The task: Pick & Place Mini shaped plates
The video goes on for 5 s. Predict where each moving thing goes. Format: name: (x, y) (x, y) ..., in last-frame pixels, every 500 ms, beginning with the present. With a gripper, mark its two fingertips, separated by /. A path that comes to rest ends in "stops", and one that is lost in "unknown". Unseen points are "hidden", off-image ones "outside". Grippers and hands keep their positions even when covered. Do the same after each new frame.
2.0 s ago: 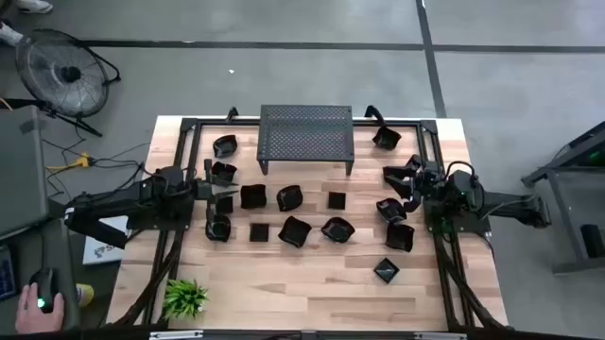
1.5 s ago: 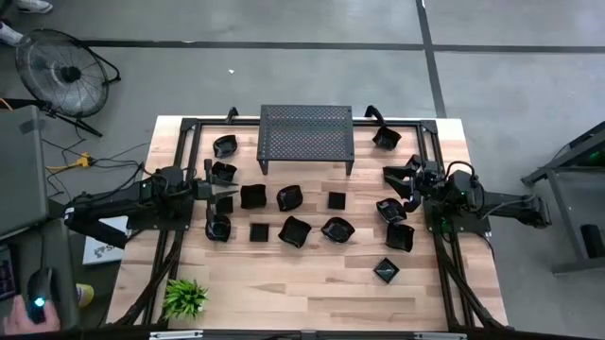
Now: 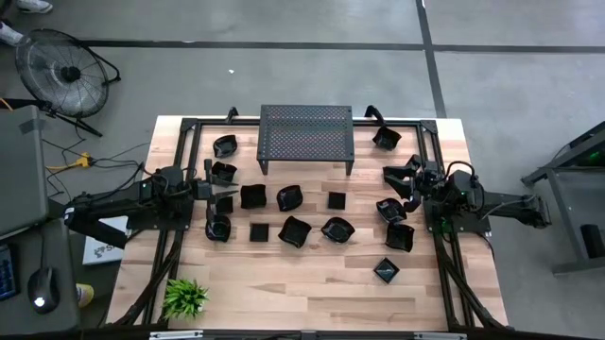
robot's right gripper: (383, 177)/(384, 169) (383, 177)/(384, 169) (383, 174)/(386, 165) (386, 151)/(393, 142) (385, 142)/(392, 133) (385, 146)/(391, 139) (381, 150)/(386, 143) stops

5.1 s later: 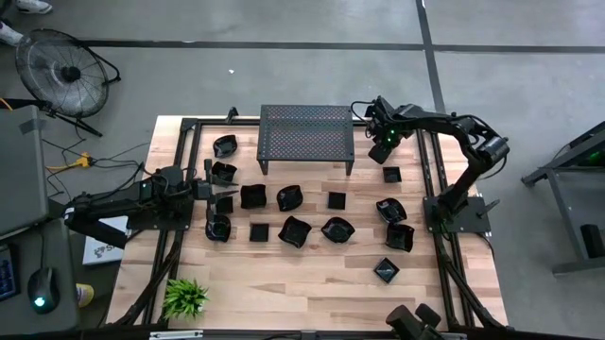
black wavy square bowl: (387, 138) (387, 138) (387, 138) (387, 138) (387, 138) (388, 137) (394, 135) (395, 133) (391, 130) (380, 127) (360, 122)
robot's right gripper: (382, 151)/(386, 145) (381, 152)/(385, 147) (382, 153)/(386, 148) (383, 152)/(385, 148) (383, 150)/(383, 150) (386, 152)/(386, 152) (392, 146)/(392, 146) (398, 144)/(398, 144) (394, 143)/(394, 143) (376, 129)/(376, 129) (356, 129)/(356, 129)

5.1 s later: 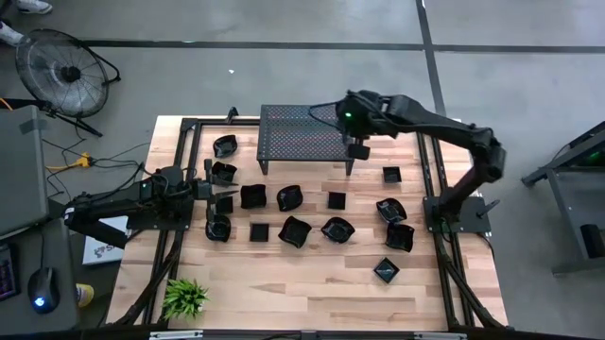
black wavy square bowl: (355, 121) (336, 123) stops
robot's right gripper: (351, 128)/(351, 128) (336, 133)/(336, 133) (341, 136)/(341, 136) (342, 127)/(342, 127) (341, 130)/(341, 130) (340, 132)/(340, 132) (342, 131)/(342, 131) (340, 134)/(340, 134) (340, 138)/(341, 135) (343, 141)/(344, 132) (353, 154)/(356, 145)

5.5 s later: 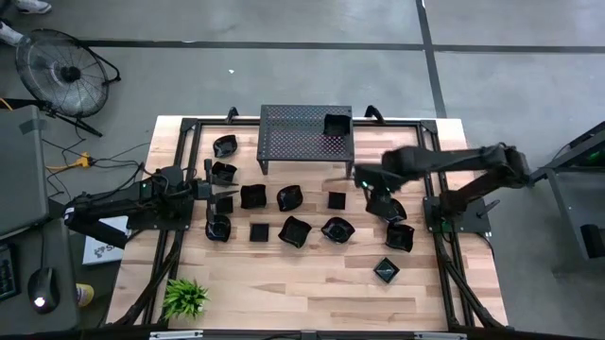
robot's right gripper: (377, 195)/(380, 186) (388, 233)/(390, 225) (391, 254)/(394, 245) (397, 258)/(401, 250) (396, 249)/(400, 240) (399, 250)/(402, 242) (399, 251)/(401, 244) stops

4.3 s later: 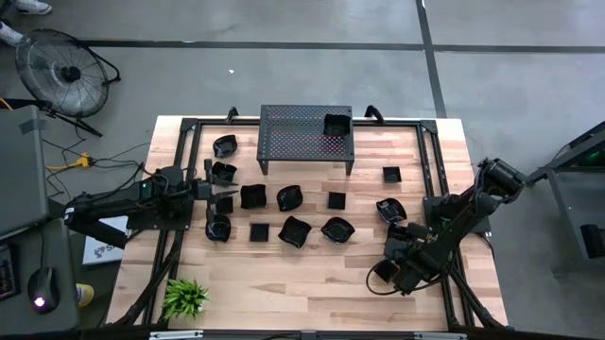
black wavy square bowl: (400, 237) (400, 237) (400, 237) (401, 236) (402, 234) (395, 223) (377, 202) (360, 164) (348, 135) (341, 120) (337, 110)
robot's right gripper: (400, 252)/(401, 248) (398, 251)/(399, 248) (397, 250)/(398, 246) (397, 249)/(398, 246) (399, 247)/(399, 247) (393, 242)/(393, 241) (378, 215)/(378, 215) (362, 177)/(362, 177) (349, 150)/(349, 150) (344, 135)/(344, 135) (339, 126)/(339, 126)

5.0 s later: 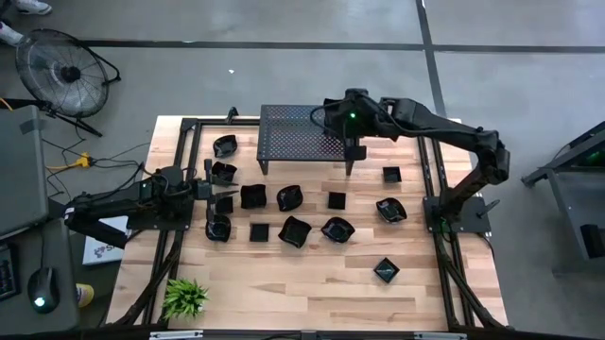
black wavy square bowl: (337, 110) (333, 109) (334, 115) (335, 120) stops
robot's right gripper: (339, 126)/(339, 126) (334, 124)/(334, 124) (336, 131)/(336, 131) (336, 135)/(336, 134) (337, 136)/(337, 136) (336, 136)/(336, 135) (336, 134)/(336, 133) (338, 131)/(338, 129) (338, 132)/(339, 127) (336, 138)/(337, 132) (323, 165)/(324, 159)

